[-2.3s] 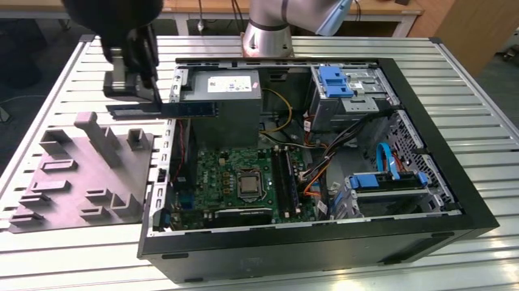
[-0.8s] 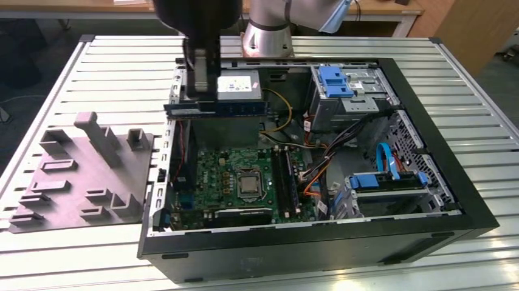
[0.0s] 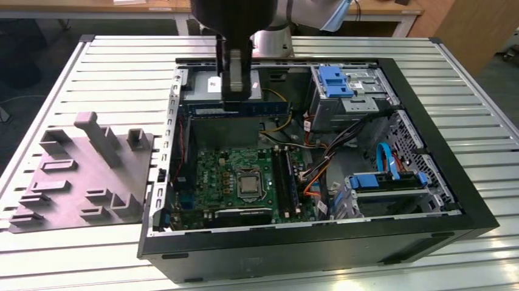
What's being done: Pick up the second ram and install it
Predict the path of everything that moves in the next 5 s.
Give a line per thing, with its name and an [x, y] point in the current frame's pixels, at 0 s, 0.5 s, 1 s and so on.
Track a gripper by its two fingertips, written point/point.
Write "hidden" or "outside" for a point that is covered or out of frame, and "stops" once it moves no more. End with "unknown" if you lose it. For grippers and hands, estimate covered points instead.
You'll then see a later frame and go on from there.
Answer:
blue RAM stick: [238, 109] [242, 110] [244, 113] [245, 116] [247, 120] [249, 124] [252, 128] [254, 131] [256, 135] [258, 138] [257, 142]
gripper: [231, 116]/[231, 117] [237, 115]/[237, 117] [237, 116]/[238, 118] [239, 121]/[239, 122] [241, 125]/[241, 126] [242, 129]/[242, 130] [244, 133]/[244, 134] [249, 135]/[249, 137] [252, 139]/[252, 140] [252, 142]/[253, 144] [252, 146]/[253, 147]

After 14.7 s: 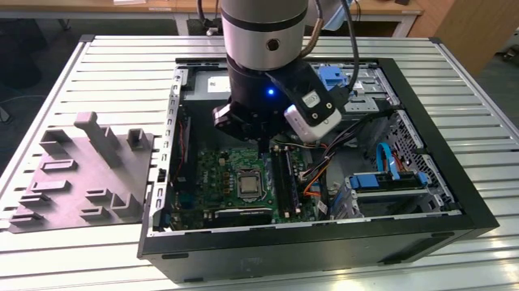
blue RAM stick: [263, 148] [263, 148] [263, 148] [264, 148] [266, 148] [268, 148] [271, 149] [274, 150] [277, 150] stops
gripper: [265, 153]/[264, 153] [266, 154]/[264, 154] [266, 154]/[264, 154] [266, 152]/[264, 152] [268, 152]/[266, 152] [270, 152]/[269, 152] [273, 153]/[272, 153] [278, 154]/[276, 154] stops

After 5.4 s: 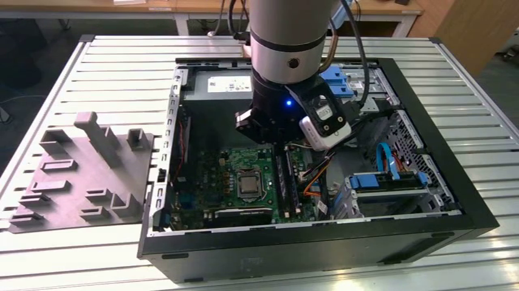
blue RAM stick: [280, 152] [282, 154] [285, 157] [287, 159] [287, 162] [286, 165] [286, 166] [285, 167] stops
gripper: [280, 156]/[279, 156] [281, 157]/[280, 158] [286, 159]/[285, 159] [288, 161]/[287, 161] [288, 162]/[286, 163] [287, 166]/[285, 166] stops

